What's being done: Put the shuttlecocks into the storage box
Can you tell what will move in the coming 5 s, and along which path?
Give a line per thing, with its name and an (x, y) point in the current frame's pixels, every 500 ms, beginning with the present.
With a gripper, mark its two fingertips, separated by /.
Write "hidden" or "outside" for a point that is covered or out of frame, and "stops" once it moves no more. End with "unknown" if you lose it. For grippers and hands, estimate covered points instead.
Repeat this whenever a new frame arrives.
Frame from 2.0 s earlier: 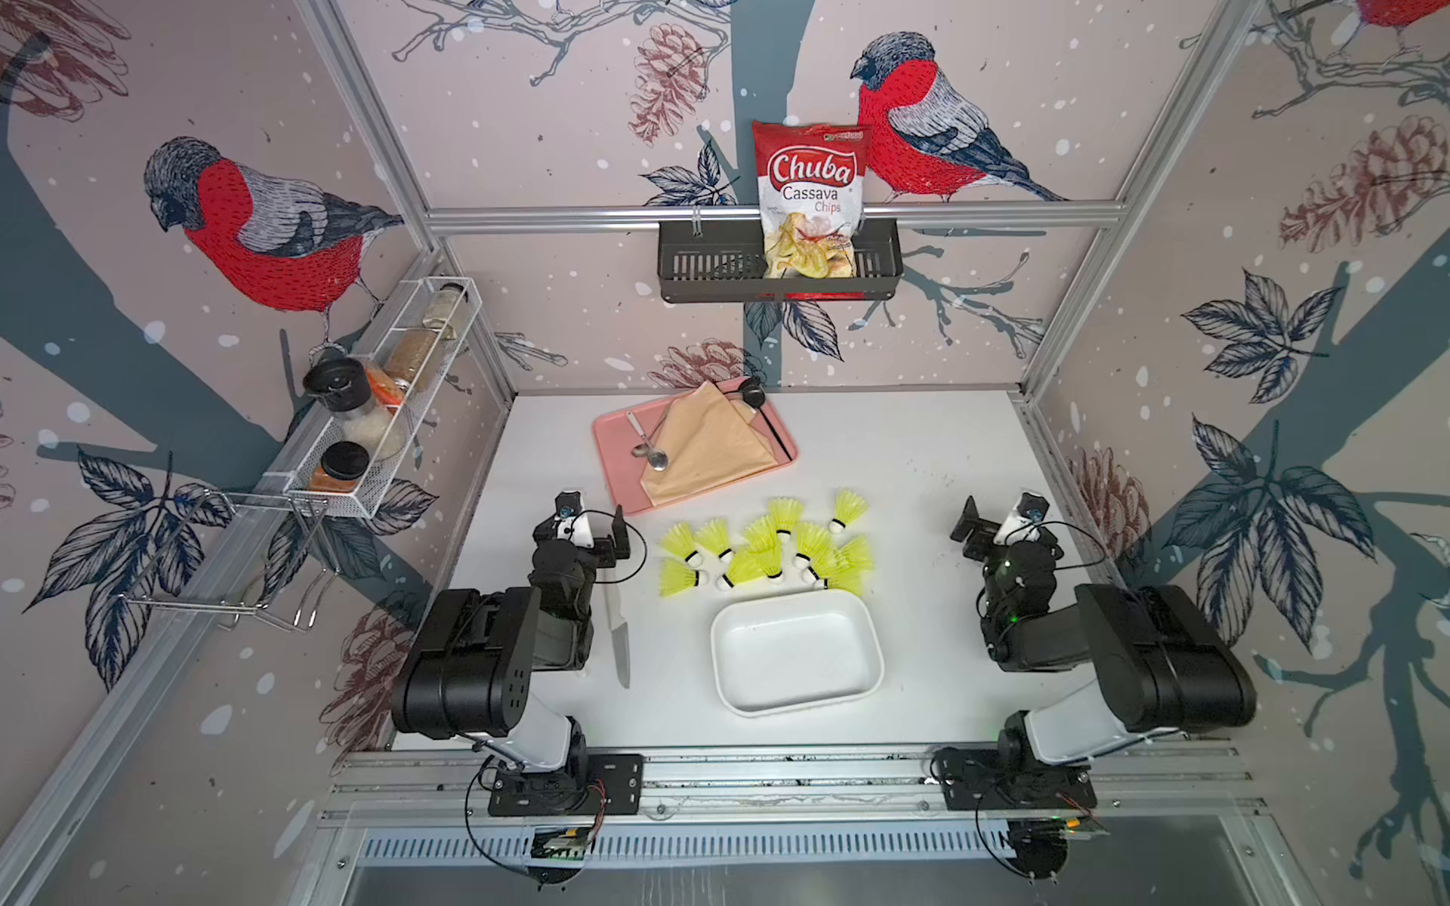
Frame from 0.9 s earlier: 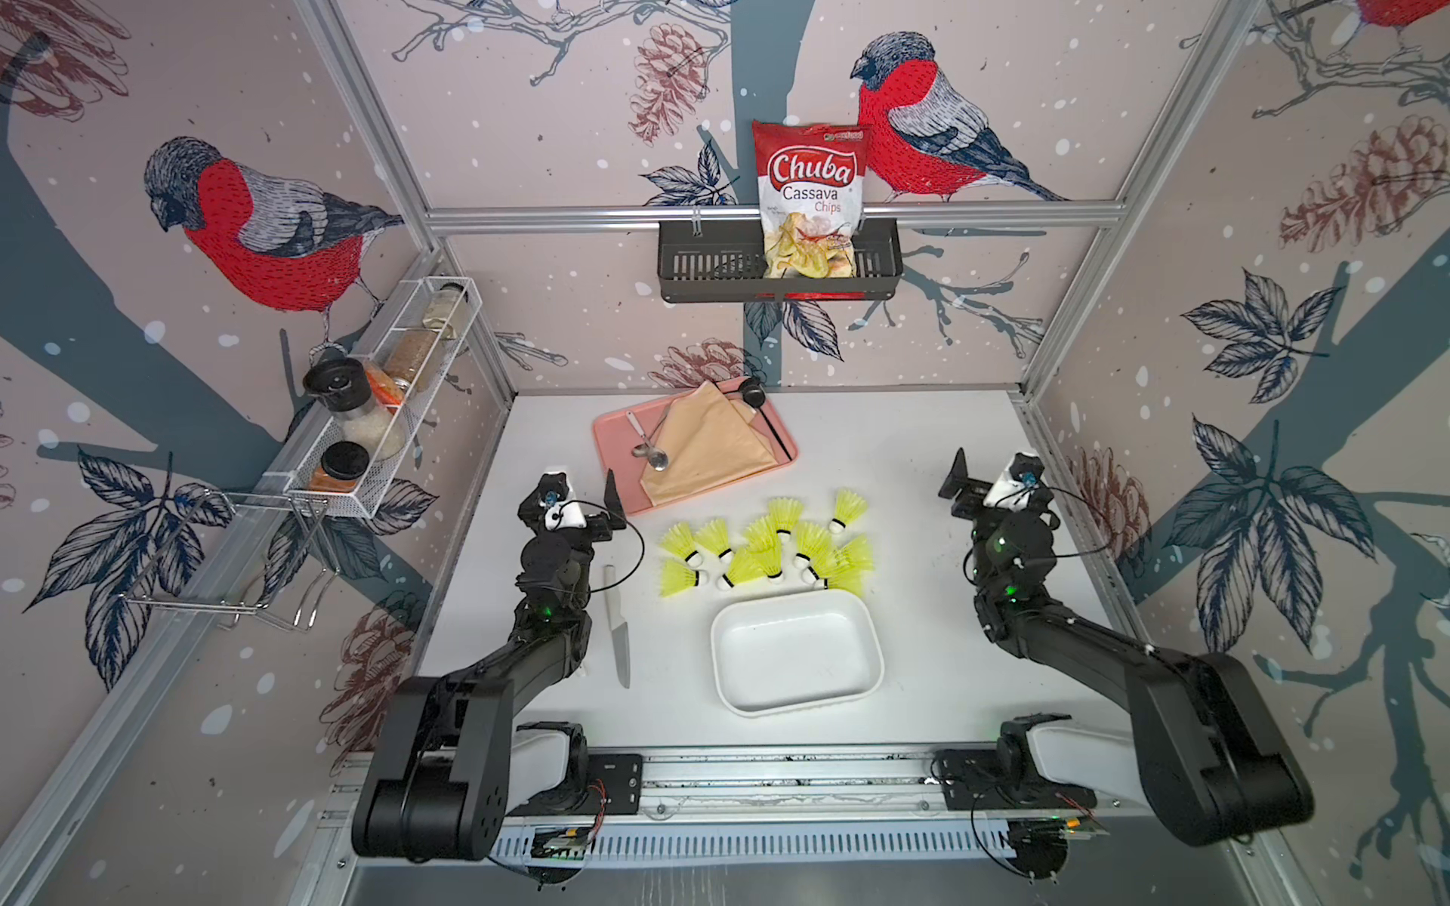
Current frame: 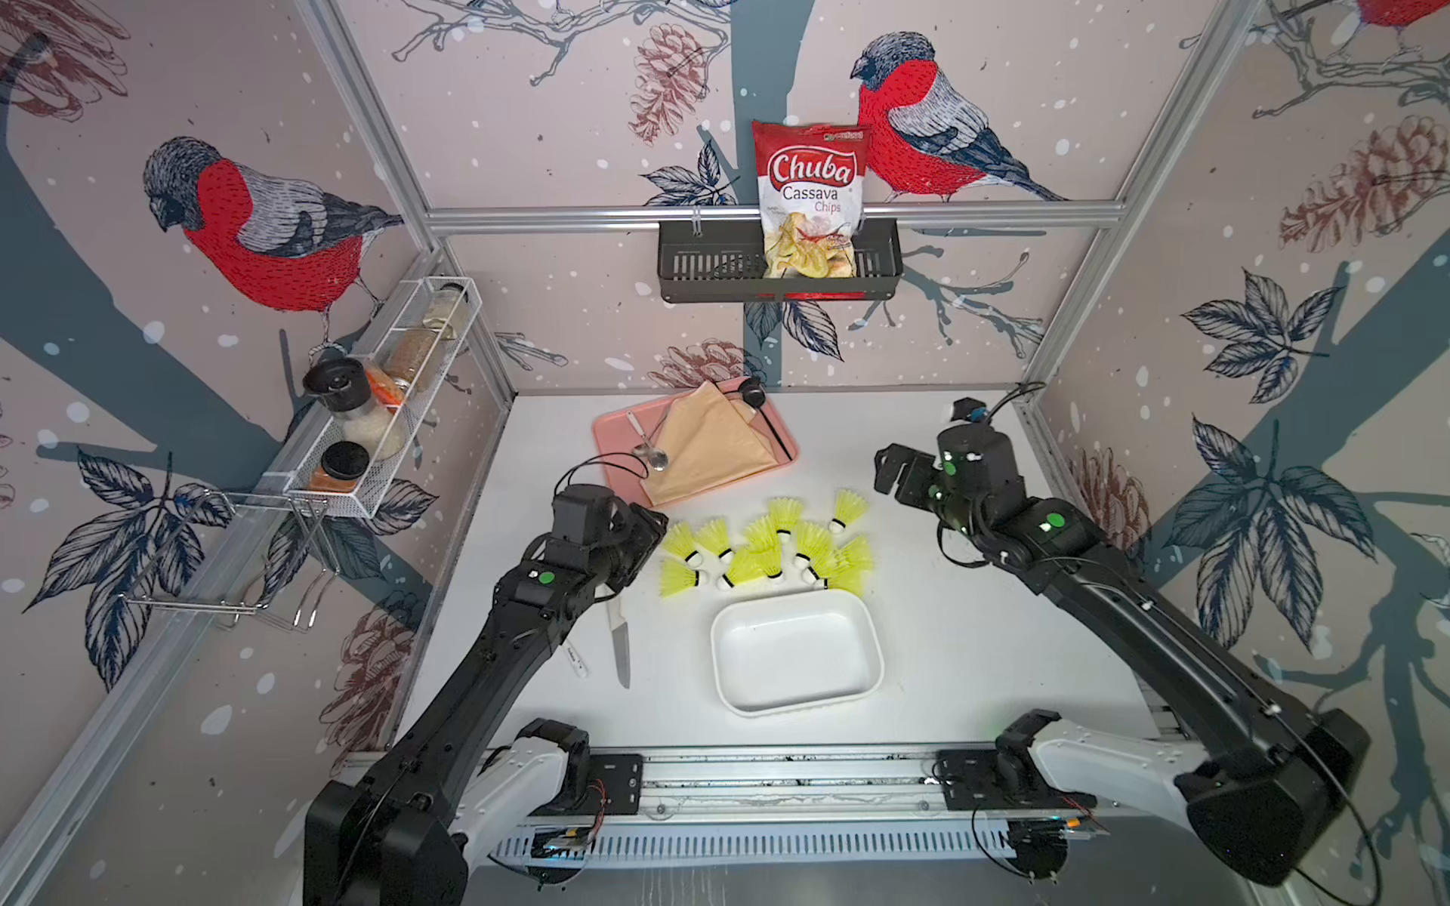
robot's left gripper: (646, 546)/(665, 518) (687, 593)/(695, 568) (698, 585)/(702, 561) (701, 590)/(704, 569) (695, 585)/(698, 569) (686, 579)/(691, 566) (714, 593)/(726, 582) (744, 659)/(757, 652) (756, 677)/(770, 671) (745, 689)/(760, 683) (725, 685)/(739, 680)
robot's right gripper: (879, 455)/(935, 472) (813, 519)/(861, 520) (806, 528)/(851, 529) (791, 532)/(831, 533) (792, 532)/(831, 534) (795, 535)/(833, 536) (807, 584)/(847, 580) (831, 619)/(872, 617) (835, 625)/(875, 624) (850, 628)/(890, 630) (848, 640)/(884, 641)

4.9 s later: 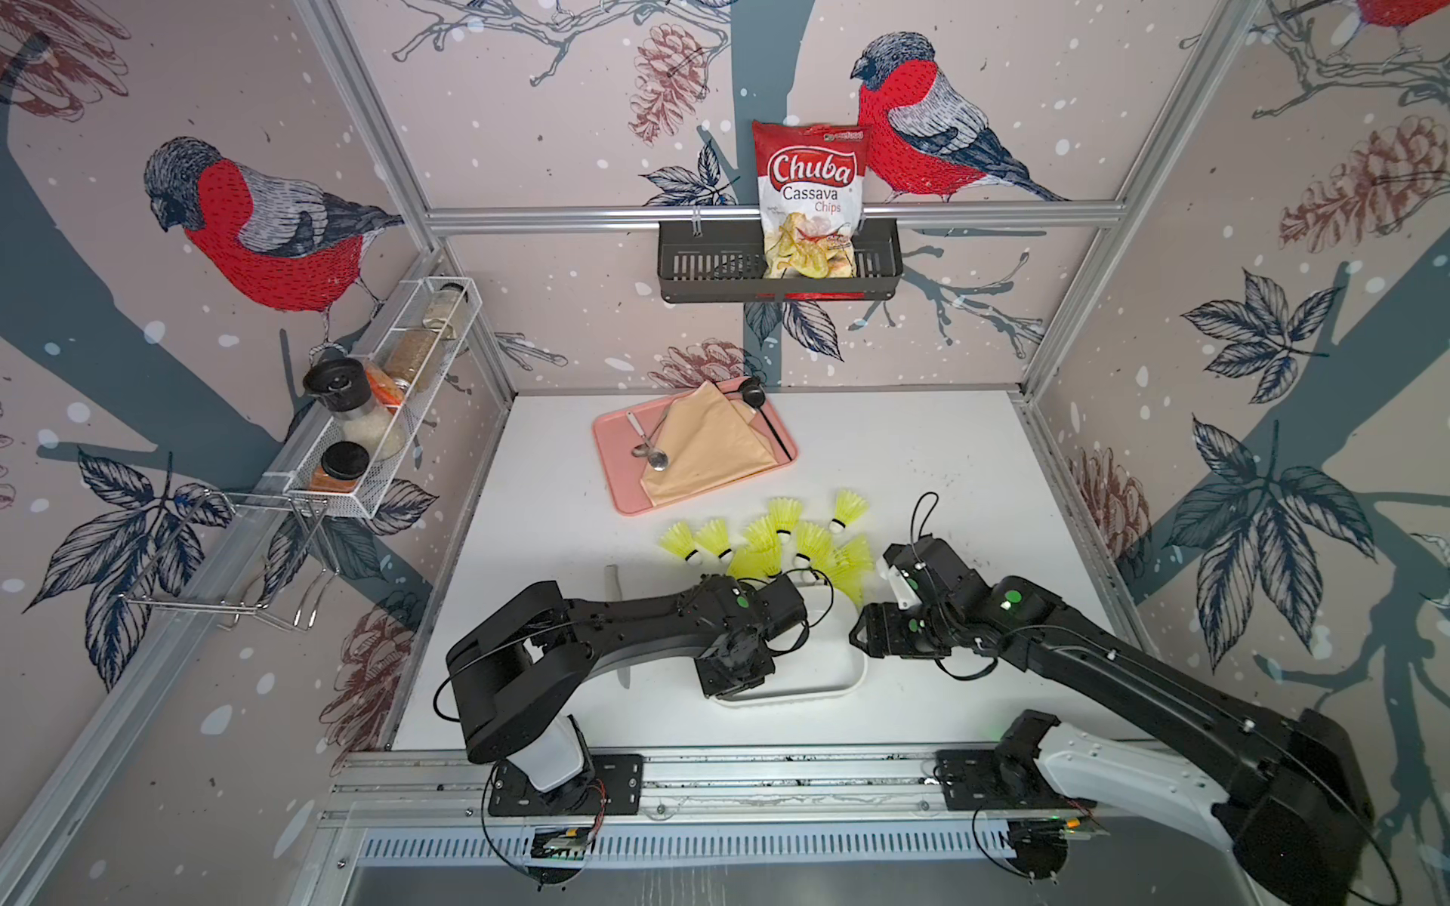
yellow shuttlecock: (843, 580) (843, 584) (843, 584) (843, 584) (843, 584) (843, 584) (843, 584) (843, 584) (886, 569) (886, 569) hidden
robot's left gripper: (729, 687)/(743, 682) (706, 676)/(721, 671) (699, 674)/(721, 668) (696, 668)/(719, 662) (697, 657)/(722, 649) (712, 589)/(741, 580) (740, 549)/(766, 545) (769, 554)/(793, 551) (792, 557)/(813, 554) (812, 548)/(831, 545) (817, 549)/(838, 546)
robot's right gripper: (851, 639)/(888, 640) (841, 638)/(874, 640) (835, 631)/(870, 633) (831, 619)/(869, 622) (834, 598)/(875, 605) (836, 578)/(870, 596) (828, 574)/(851, 602) (831, 576)/(847, 605) (879, 557)/(897, 588) (873, 563)/(892, 593) (868, 558)/(883, 584)

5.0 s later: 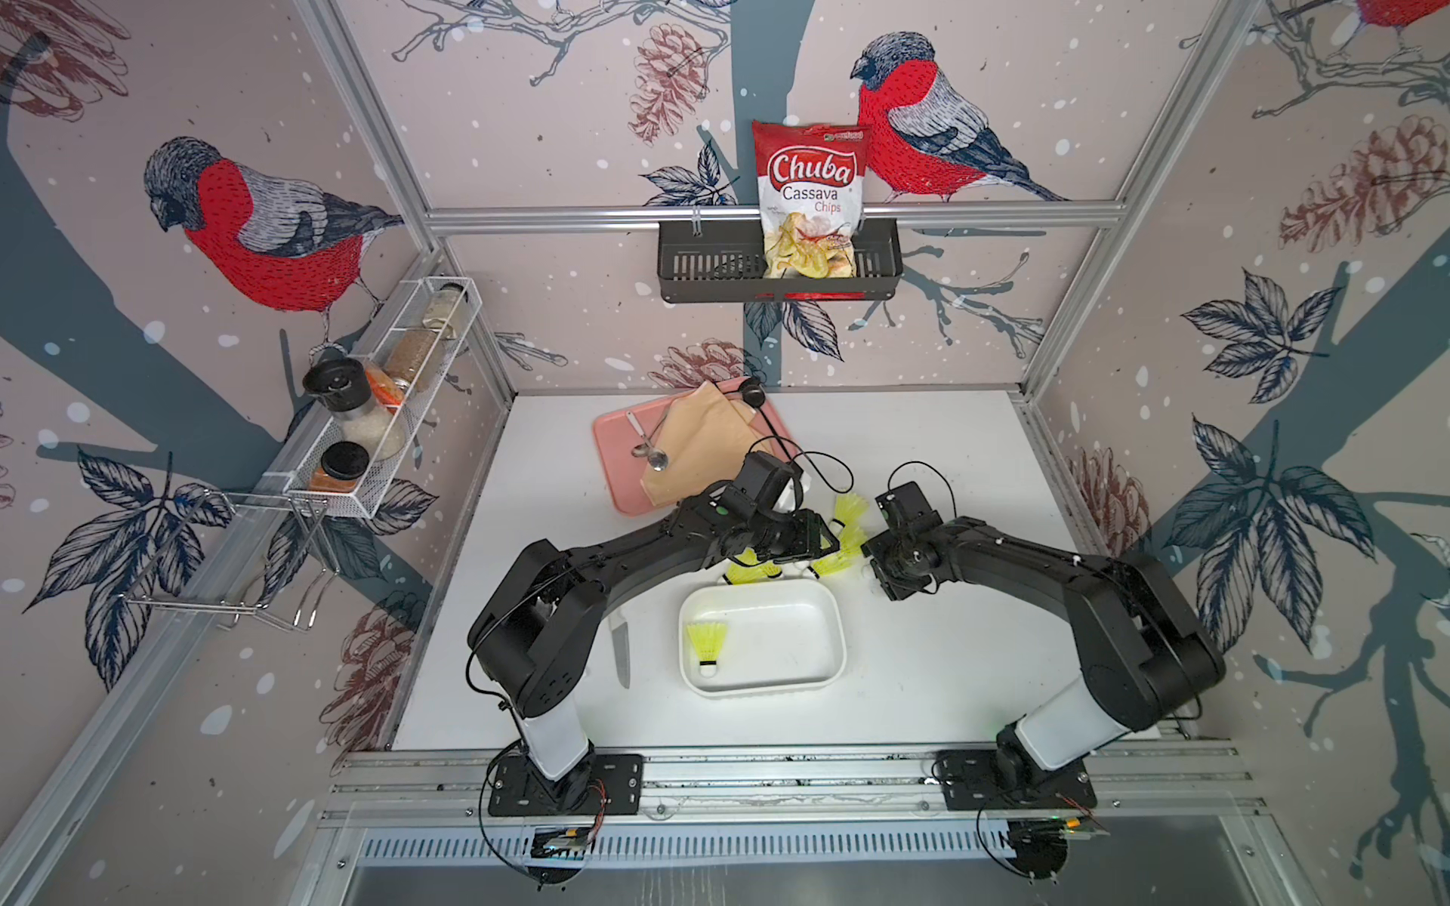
robot's left gripper: (817, 549)/(838, 546) (809, 544)/(837, 538) (815, 547)/(843, 539) (816, 539)/(844, 532) (761, 579)/(789, 571) (724, 624)/(751, 615) (717, 632)/(745, 623) (708, 637)/(738, 627) (708, 635)/(738, 625) (714, 613)/(742, 604) (697, 560)/(723, 546)
robot's right gripper: (868, 558)/(883, 584) (864, 559)/(874, 577) (872, 568)/(880, 580) (884, 558)/(894, 569) (826, 577)/(841, 580) (797, 647)/(812, 647) (797, 657)/(813, 657) (799, 657)/(820, 657) (792, 653)/(820, 653) (788, 638)/(820, 638) (786, 575)/(821, 580)

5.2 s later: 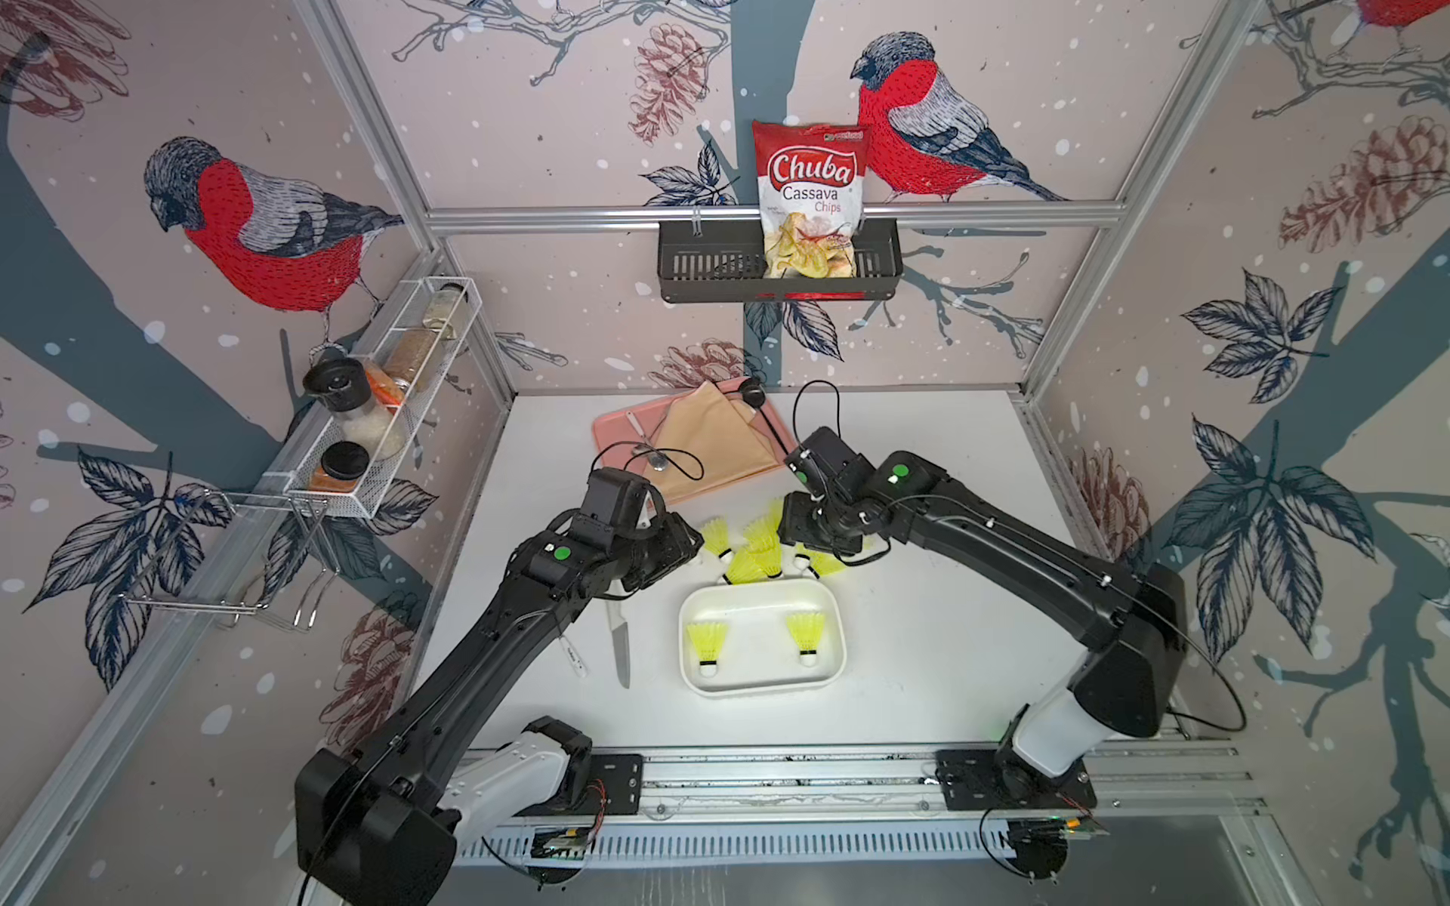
robot's left gripper: (676, 557)/(702, 540) (673, 578)/(694, 562) (680, 574)/(698, 560) (679, 568)/(699, 554) (684, 562)/(692, 557) (692, 543)/(703, 539) (735, 659)/(748, 657) stops
robot's right gripper: (779, 532)/(814, 539) (733, 517)/(762, 523) (725, 519)/(752, 525) (724, 522)/(750, 528) (724, 523)/(750, 529) (732, 504)/(758, 509) (790, 613)/(820, 614) (792, 625)/(822, 626) (794, 606)/(823, 610) stops

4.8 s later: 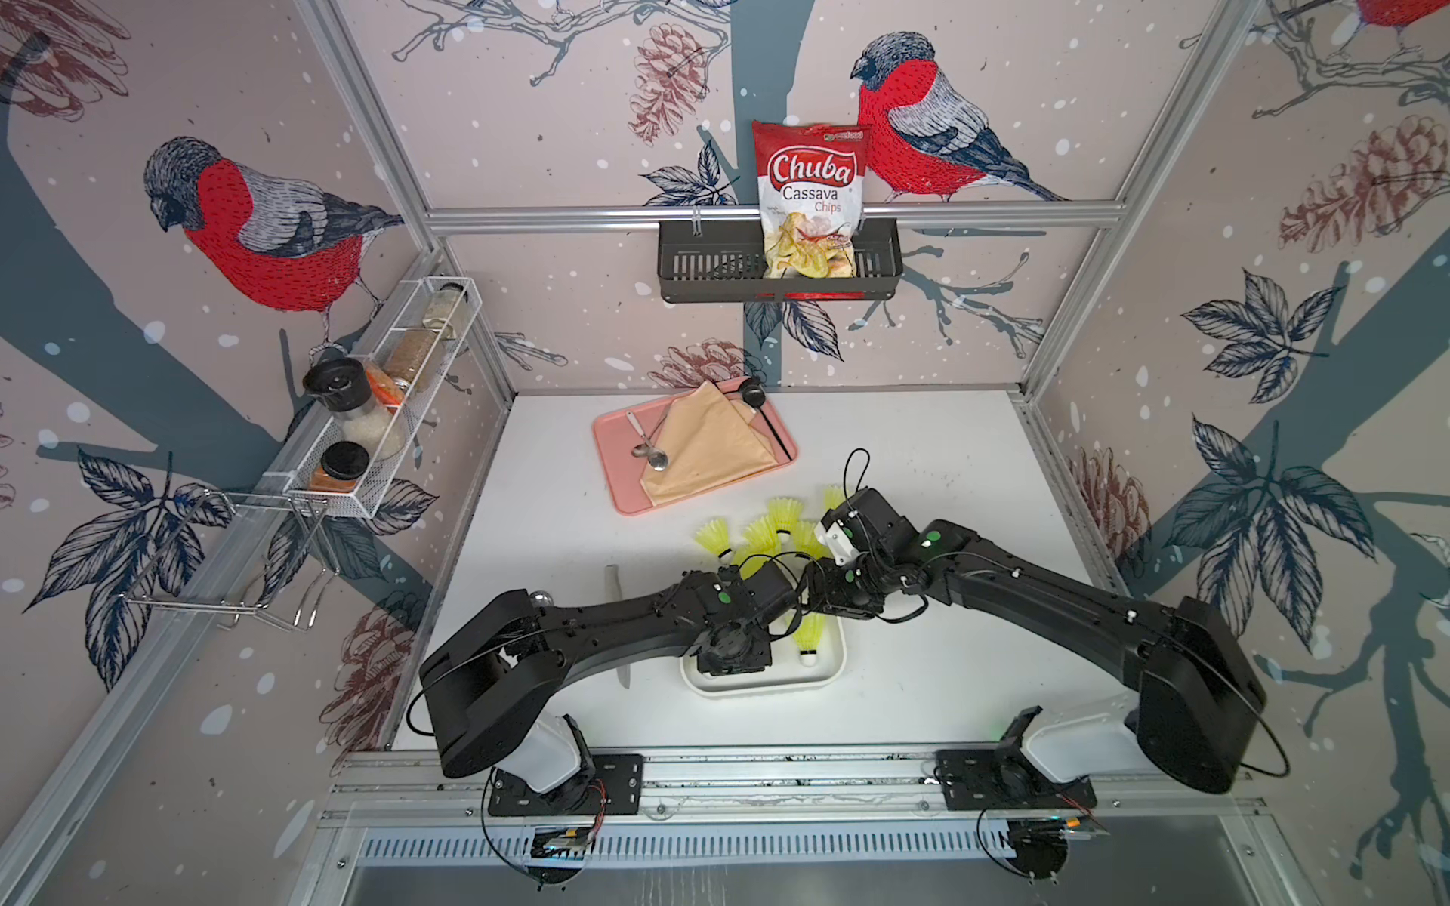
robot's left gripper: (733, 660)/(753, 658) (733, 657)/(754, 654) (730, 651)/(755, 648) (726, 554)/(758, 544) (741, 532)/(767, 524) (753, 534)/(777, 526) (782, 544)/(804, 538) (795, 538)/(817, 531) (795, 535)/(819, 528) (790, 534)/(819, 525) (788, 522)/(820, 513)
robot's right gripper: (791, 604)/(820, 609) (792, 614)/(819, 618) (794, 600)/(822, 605) (830, 549)/(859, 561) (811, 559)/(841, 573) (816, 554)/(837, 566) (837, 546)/(866, 557) stops

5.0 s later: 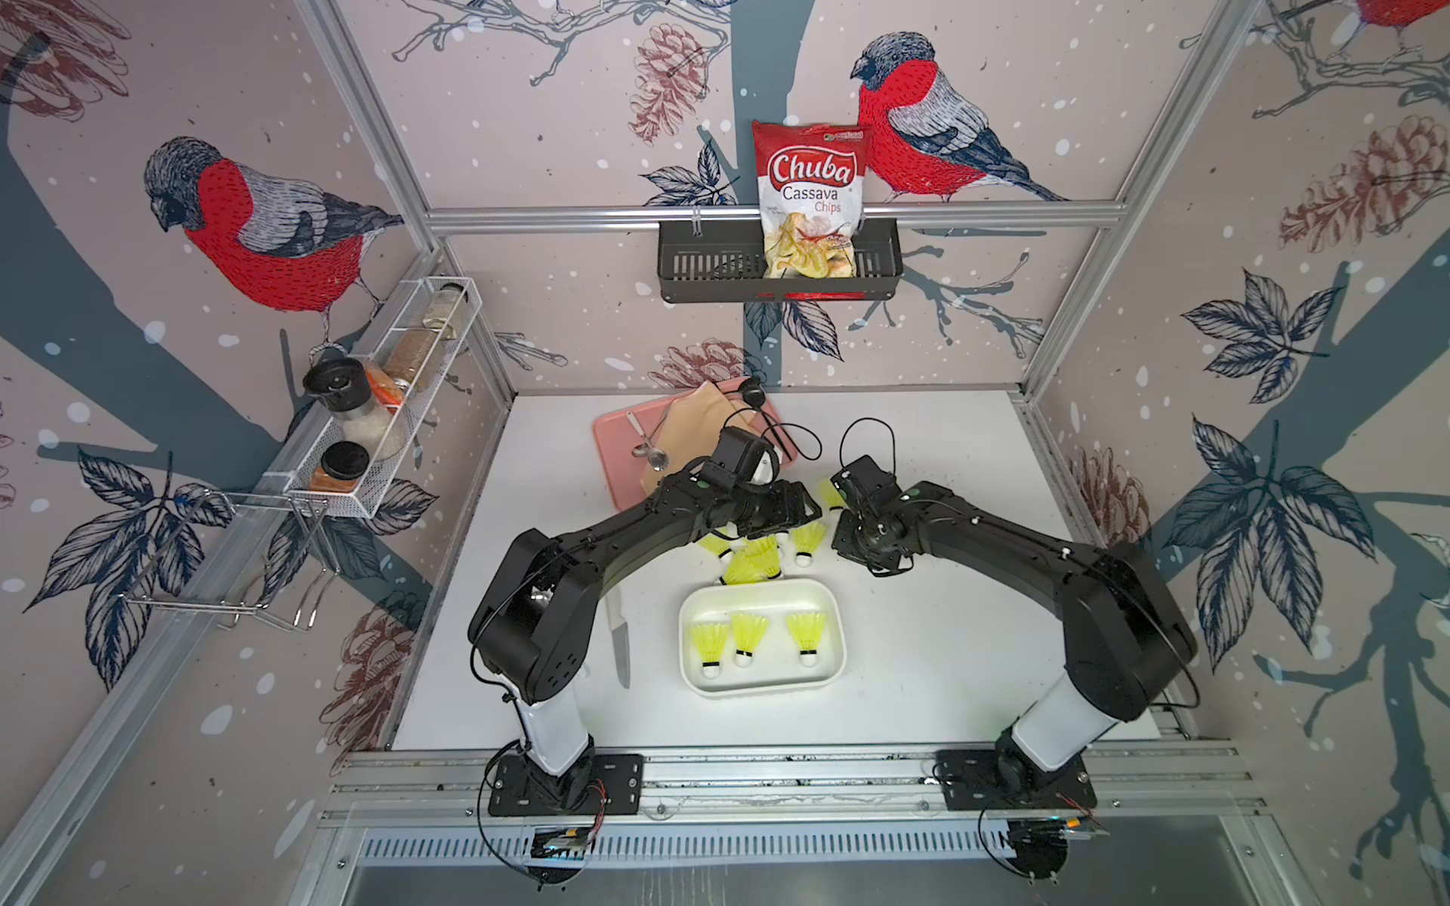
robot's left gripper: (788, 522)/(820, 513) (769, 523)/(803, 515) (718, 604)/(754, 601) (697, 630)/(733, 629) (697, 631)/(733, 630) (697, 634)/(732, 632) (697, 634)/(732, 632) (711, 583)/(745, 576) (751, 525)/(779, 513) (793, 510)/(819, 496) (801, 509)/(827, 495)
robot's right gripper: (844, 548)/(858, 553) (827, 562)/(843, 564) (777, 667)/(792, 664) (779, 674)/(795, 674) (779, 663)/(795, 664) (771, 668)/(801, 668) (771, 660)/(800, 660) (795, 569)/(824, 575) (858, 513)/(884, 522) (850, 513)/(874, 521) (844, 512)/(867, 520)

